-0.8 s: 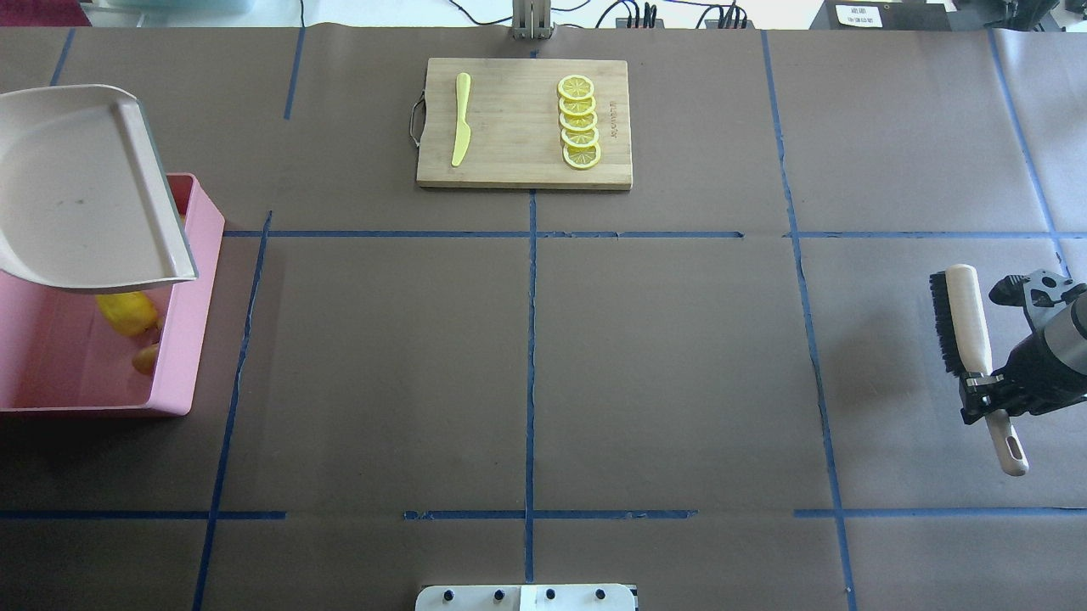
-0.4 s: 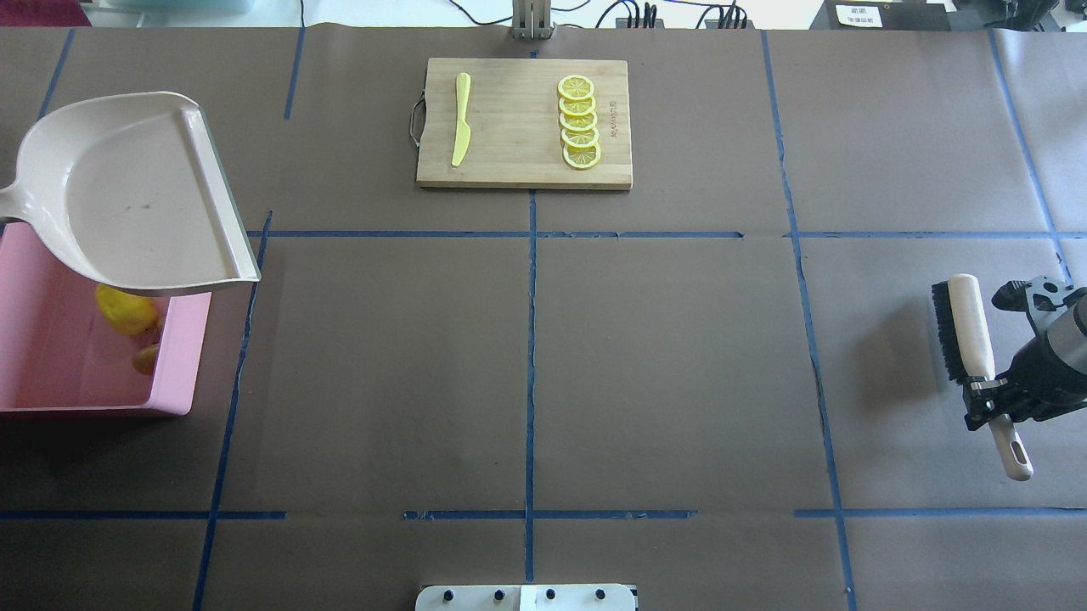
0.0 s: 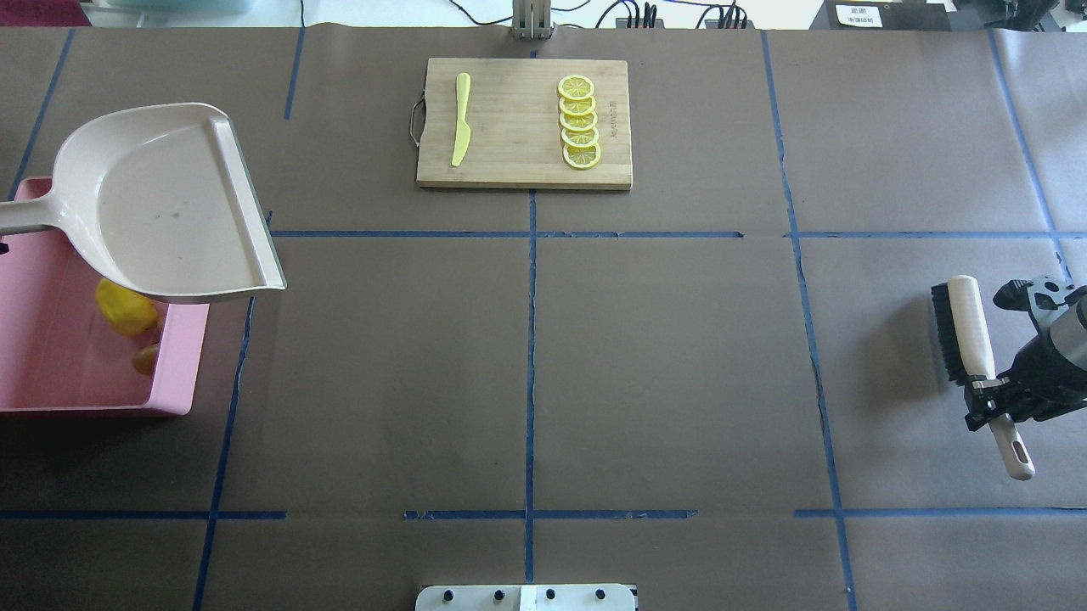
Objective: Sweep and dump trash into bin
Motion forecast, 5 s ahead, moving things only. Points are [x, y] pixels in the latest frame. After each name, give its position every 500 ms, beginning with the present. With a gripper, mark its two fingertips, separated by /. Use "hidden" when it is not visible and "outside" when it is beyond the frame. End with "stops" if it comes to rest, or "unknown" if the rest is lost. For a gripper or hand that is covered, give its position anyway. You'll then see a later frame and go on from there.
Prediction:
beige plastic dustpan: [148, 204] [166, 208] [225, 249] [289, 294] [354, 328] [417, 342] [436, 353] stops
robot's left gripper: outside [12, 218]/[19, 247] [81, 252]/[85, 280] [143, 291]/[143, 317] [242, 311]/[239, 336] [319, 322]/[316, 346] [349, 334]/[345, 356] [349, 331]/[344, 359] [339, 304]/[331, 367] [306, 274]/[311, 339] [139, 186]/[181, 237]
robot's right gripper: [966, 429]/[985, 430] [953, 421]/[1009, 425] [980, 366]/[1048, 376] [1033, 318]/outside outside outside outside outside outside outside outside

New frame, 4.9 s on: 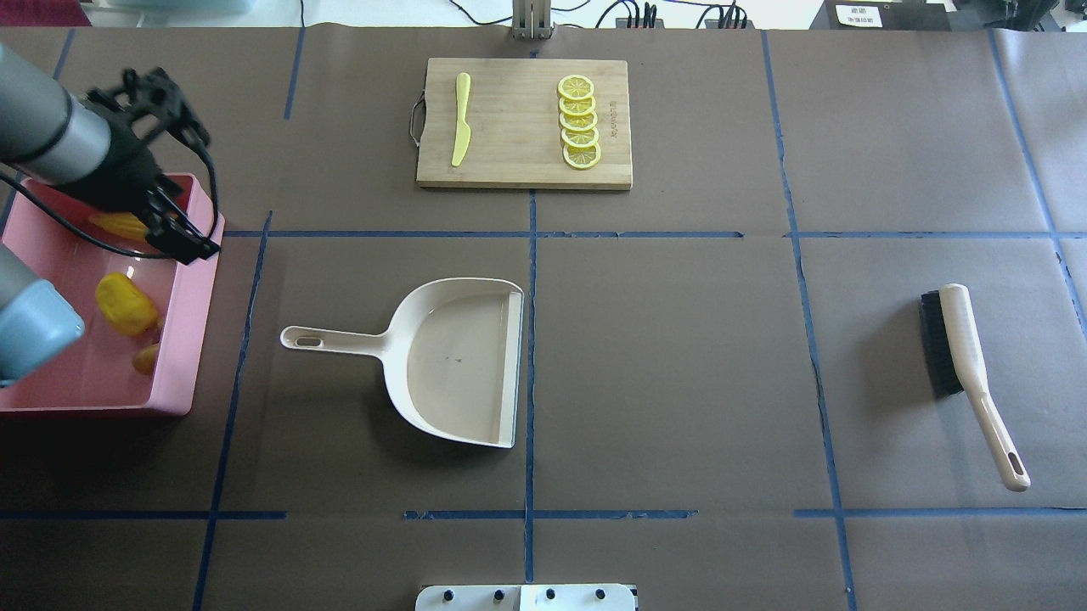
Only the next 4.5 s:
robot's left gripper: [187, 202]/[219, 258] outside/[8, 208] outside outside outside outside stops

